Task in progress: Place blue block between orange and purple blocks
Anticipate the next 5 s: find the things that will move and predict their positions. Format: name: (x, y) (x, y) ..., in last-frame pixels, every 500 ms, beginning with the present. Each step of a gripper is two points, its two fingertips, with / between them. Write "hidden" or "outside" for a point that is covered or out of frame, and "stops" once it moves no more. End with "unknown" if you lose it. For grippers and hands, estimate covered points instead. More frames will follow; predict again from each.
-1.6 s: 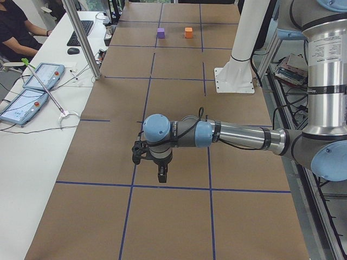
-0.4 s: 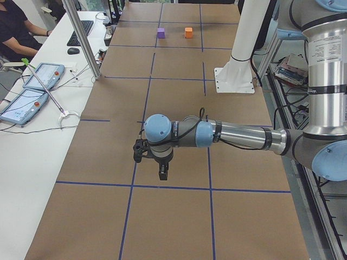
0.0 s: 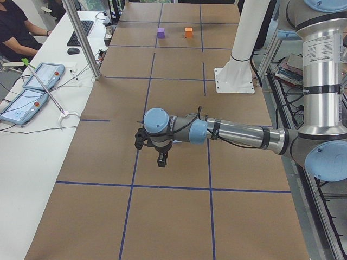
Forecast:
light blue block: (177, 135) (177, 135) (177, 135) (175, 122) (172, 109) (171, 97) (171, 86) (171, 75) stops
robot's left gripper: (165, 161)/(168, 143) (172, 145)/(170, 130) (178, 141)/(176, 127) (182, 141)/(179, 129) (179, 127)/(178, 119) (177, 90)/(177, 84) (175, 78)/(176, 73) (174, 80)/(175, 75) (171, 77)/(173, 68) (168, 71)/(169, 60) (172, 81)/(172, 69)
robot's right gripper: (180, 3)/outside (180, 4)/outside (180, 5)/(178, 1) (180, 5)/(178, 1) (180, 6)/(178, 2) (180, 6)/(178, 2) (181, 7)/(178, 4) (180, 8)/(178, 6) (172, 13)/(171, 10) (169, 31)/(169, 28) (170, 60)/(171, 54)

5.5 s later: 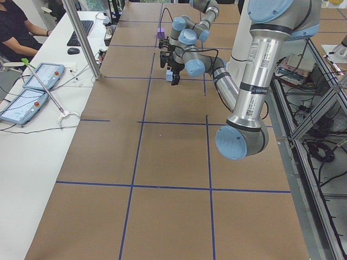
light blue block: (171, 75) (171, 75) (170, 67) (170, 53) (169, 39) (170, 34) (171, 34) stops
robot's right gripper: (169, 69)/(170, 63) (168, 76)/(170, 69) (169, 78)/(170, 73) (169, 69)/(170, 66) (167, 44)/(167, 41) (169, 32)/(168, 28) (172, 33)/(171, 30) (172, 34)/(171, 31) (172, 36)/(171, 32) (172, 36)/(171, 30) (171, 22)/(171, 17)

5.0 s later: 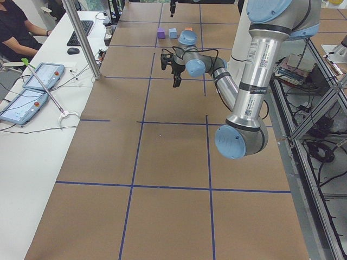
robot's left gripper: (174, 87)/(173, 75) (175, 93)/(176, 82) (169, 109)/(174, 99) (161, 135)/(169, 121) (161, 166)/(169, 149) (163, 174)/(170, 156) (164, 173)/(169, 155) (163, 172)/(168, 154) (164, 170)/(170, 152) stops
robot's right gripper: (172, 20)/(171, 15) (171, 5)/(171, 1) (174, 1)/outside (177, 1)/outside (180, 2)/outside (181, 3)/outside (180, 4)/outside (178, 1)/outside stops

